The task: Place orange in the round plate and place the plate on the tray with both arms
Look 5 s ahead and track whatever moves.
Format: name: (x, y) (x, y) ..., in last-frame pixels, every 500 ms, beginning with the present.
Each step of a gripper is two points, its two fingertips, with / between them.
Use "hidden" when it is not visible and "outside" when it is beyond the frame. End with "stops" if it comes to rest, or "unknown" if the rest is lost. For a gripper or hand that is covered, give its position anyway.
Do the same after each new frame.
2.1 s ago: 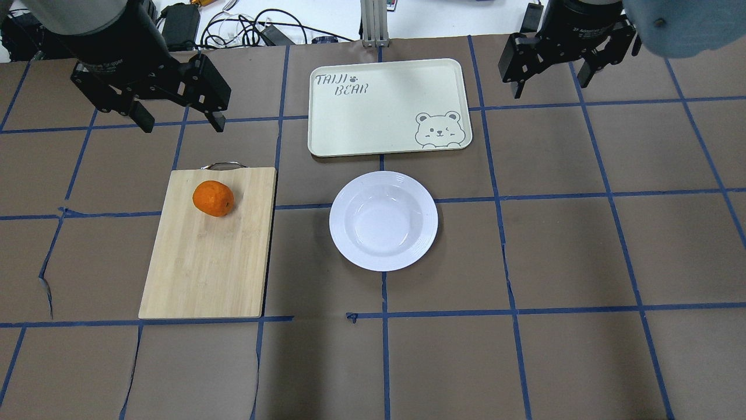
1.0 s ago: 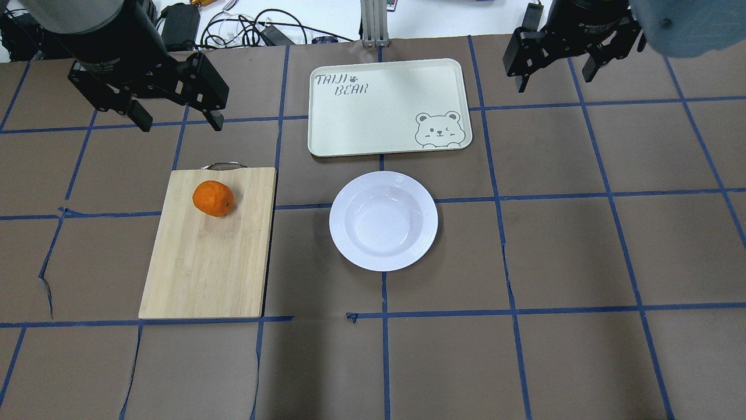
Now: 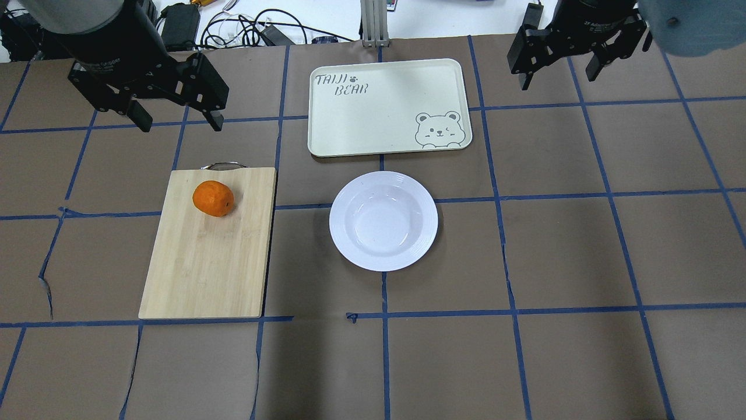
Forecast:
orange: (213, 198) (213, 198) (213, 198) (213, 198) (213, 198) (213, 197) (233, 191) (299, 196) (366, 224) (384, 236) (386, 235)
robot's left gripper: (152, 127)/(217, 125) (152, 129)/(216, 129) (153, 160)/(209, 159) (170, 176)/(216, 180) (187, 185)/(225, 195) (194, 195)/(227, 206) (210, 188)/(238, 195) (287, 198)/(319, 197) (358, 231)/(391, 226) (369, 245)/(401, 240) (363, 225)/(405, 218)

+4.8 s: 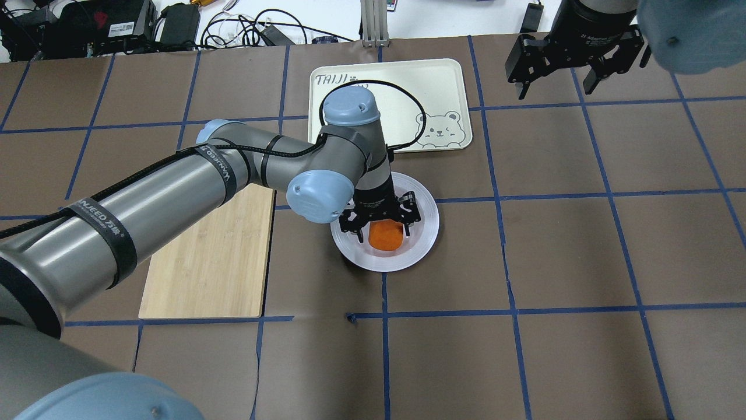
orange: (386, 234) (385, 236) (385, 237) (385, 237) (385, 237) (385, 237) (385, 237) (384, 234) (381, 219) (385, 167) (388, 124)
white round plate: (385, 222) (385, 222) (385, 222) (385, 222) (385, 222) (385, 222) (385, 222) (381, 219) (382, 205) (389, 154) (393, 113)
robot's left gripper: (364, 238)/(406, 232) (347, 197)/(390, 188) (286, 147)/(335, 138) (232, 135)/(291, 130) (214, 140)/(274, 138) (190, 142)/(250, 144) (182, 149)/(243, 150) (180, 154)/(242, 154) stops
robot's right gripper: (522, 94)/(583, 90) (515, 83)/(573, 83) (467, 118)/(511, 127) (436, 185)/(473, 194) (418, 209)/(452, 216) (409, 214)/(443, 224) (403, 219)/(433, 229) (411, 224)/(421, 228) (414, 215)/(417, 216) (418, 167)/(421, 169) (421, 113)/(424, 115)

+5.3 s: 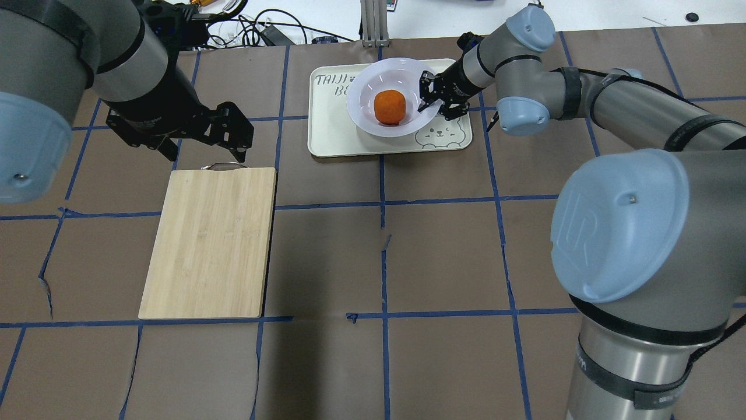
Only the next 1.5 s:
robot's right gripper: (421, 108)/(423, 110) (425, 102)/(432, 107) (452, 73)/(478, 92) (480, 78)/(523, 93)

